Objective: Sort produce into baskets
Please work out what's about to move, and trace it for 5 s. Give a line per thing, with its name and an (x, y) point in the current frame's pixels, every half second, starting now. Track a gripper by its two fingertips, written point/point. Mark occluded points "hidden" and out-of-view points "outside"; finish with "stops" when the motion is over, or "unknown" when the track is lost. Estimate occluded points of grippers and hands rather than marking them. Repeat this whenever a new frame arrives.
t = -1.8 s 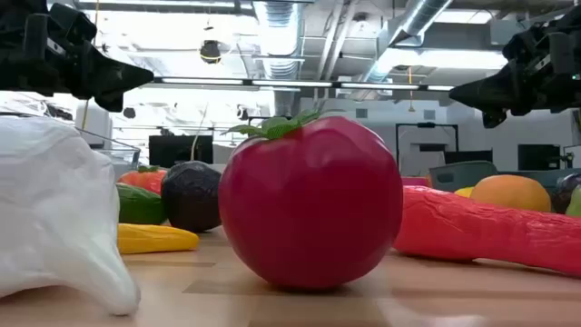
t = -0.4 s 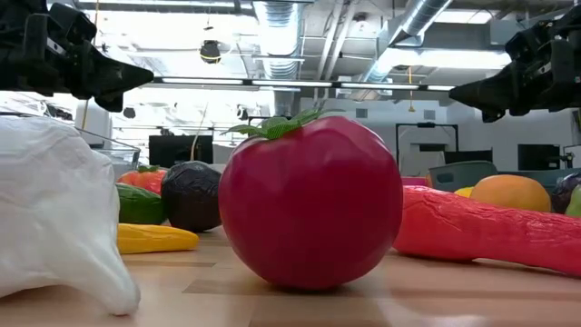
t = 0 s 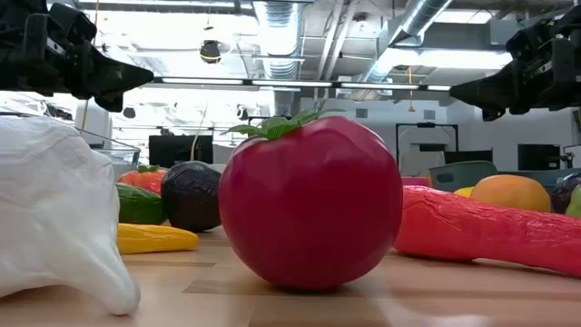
dark purple round produce: (577, 201) (577, 201) (577, 201) (577, 201) (577, 201) (577, 201) (577, 201) (577, 201) (578, 201) (569, 174) (531, 138)
robot's right gripper: (449, 92)/(447, 93) (451, 85)/(445, 95) (455, 76)/(442, 102) (475, 21)/(458, 56) (471, 20)/(460, 60) (525, 103)/(532, 117) outside outside outside outside (534, 132)/(524, 125)

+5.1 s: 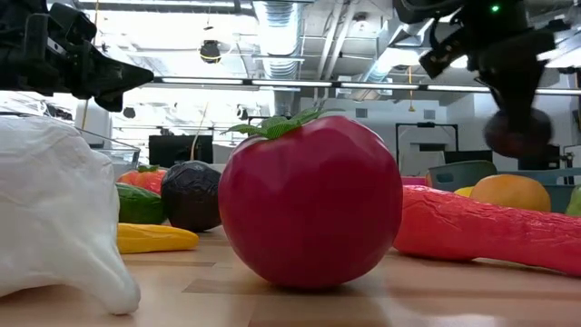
dark purple round produce: (517, 134) (478, 119) (476, 122) hidden hidden hidden hidden hidden hidden hidden hidden
robot's left gripper: (151, 77)/(151, 77) (151, 77)/(151, 77) (151, 77)/(151, 77) (151, 77)/(151, 77) (151, 77)/(151, 77) (155, 78)/(154, 77) (158, 70)/(152, 55) (156, 53)/(149, 32) (177, 32)/(172, 14) (219, 48)/(199, 32) (229, 79)/(189, 68)
robot's right gripper: (515, 127)/(508, 120) (479, 117)/(478, 111) (477, 120)/(477, 113) (477, 121)/(478, 112) (458, 116)/(462, 110) (396, 96)/(409, 100) stops

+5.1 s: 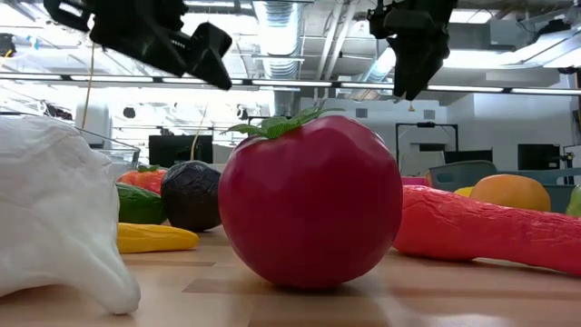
dark avocado: (194, 197) (196, 196) (198, 196) (202, 195) (212, 184) (265, 136) (333, 70) (351, 37) (354, 34) (355, 34) (398, 67)
robot's left gripper: (228, 91)/(186, 79) (215, 170)/(165, 171) (221, 194)/(173, 202) (229, 187)/(183, 195) (224, 187)/(192, 193) (279, 126)/(260, 138) (333, 58)/(335, 65) (346, 31)/(353, 33) (351, 27)/(357, 27) (352, 26)/(358, 25) (336, 34)/(345, 33)
robot's right gripper: (396, 96)/(409, 100) (396, 96)/(409, 100) (396, 96)/(409, 100) (396, 96)/(409, 100) (405, 98)/(414, 100) (415, 45)/(423, 58) outside/(410, 21) (384, 7)/(371, 23) (366, 39)/(354, 39) (366, 40)/(355, 40) (383, 61)/(373, 59)

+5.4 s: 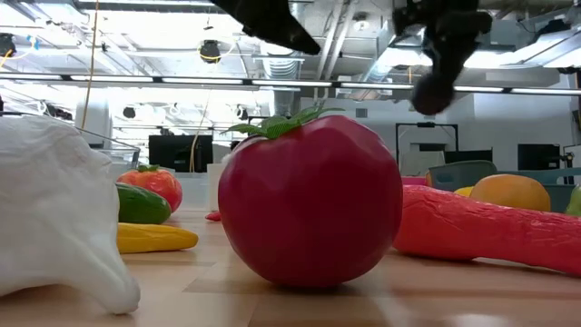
dark avocado: (432, 94) (467, 116) (470, 134) (472, 145) hidden hidden hidden hidden hidden hidden hidden
robot's left gripper: (315, 52)/(317, 53) (315, 52)/(316, 54) (315, 52)/(316, 54) (314, 49)/(314, 53) (262, 47)/(257, 46) (245, 43)/(239, 41) (245, 43)/(239, 42) (245, 43)/(239, 42) (243, 46)/(237, 44) (242, 47)/(235, 46) (220, 65)/(207, 63)
robot's right gripper: (447, 97)/(442, 96) (490, 125)/(485, 123) (482, 127)/(479, 126) (483, 127)/(479, 125) (433, 104)/(445, 108) (387, 100)/(414, 112) (384, 158)/(417, 157) (384, 180)/(420, 174) (390, 208)/(425, 195) (394, 206)/(420, 196) (389, 192)/(410, 185)

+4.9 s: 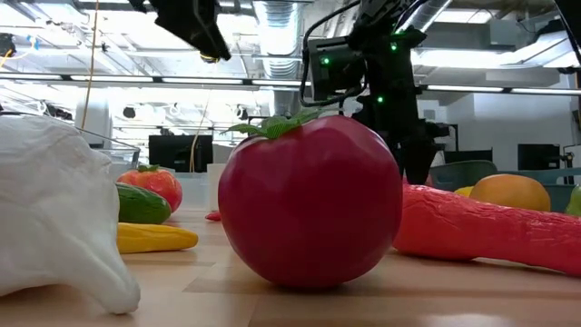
small green fruit: hidden (392, 155) (411, 145) (426, 149) (428, 150) (428, 150) (428, 150) hidden hidden hidden hidden
robot's left gripper: (227, 60)/(216, 60) (205, 74)/(189, 72) (204, 94)/(189, 94) (215, 92)/(202, 92) (214, 93)/(202, 91) (213, 94)/(201, 93) (213, 94)/(200, 93) (213, 94)/(201, 92) (208, 95)/(199, 86) (163, 83)/(153, 49) (106, 147)/(90, 123)
robot's right gripper: (395, 201)/(417, 192) (383, 150)/(397, 144) (407, 149)/(418, 141) (421, 151)/(432, 143) (424, 152)/(435, 143) (424, 152)/(435, 143) (423, 152)/(434, 143) (424, 153)/(437, 143) (420, 150)/(435, 138) (404, 104)/(422, 96) (397, 38)/(410, 49)

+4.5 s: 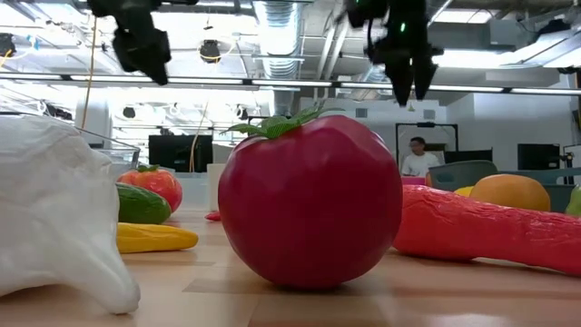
green cucumber: (113, 203) (113, 203) (113, 203) (113, 203) (113, 203) (113, 203) (114, 203) (115, 203) (129, 182) (169, 136) (220, 82)
robot's left gripper: (163, 83)/(153, 49) (106, 147)/(90, 123) (99, 183)/(86, 173) (97, 184)/(86, 174) (92, 183)/(82, 172) (103, 179)/(91, 166) (89, 174)/(70, 162) (72, 220)/(46, 229) (73, 220)/(55, 225) (220, 107)/(211, 98) (293, 35)/(290, 15)
robot's right gripper: (404, 104)/(422, 96) (397, 38)/(410, 49) (395, 14)/(398, 38) (388, 20)/(390, 48) (376, 19)/(380, 50) (374, 16)/(378, 48) (374, 16)/(378, 48) (374, 15)/(378, 48) (374, 15)/(378, 48) outside/(361, 31) outside

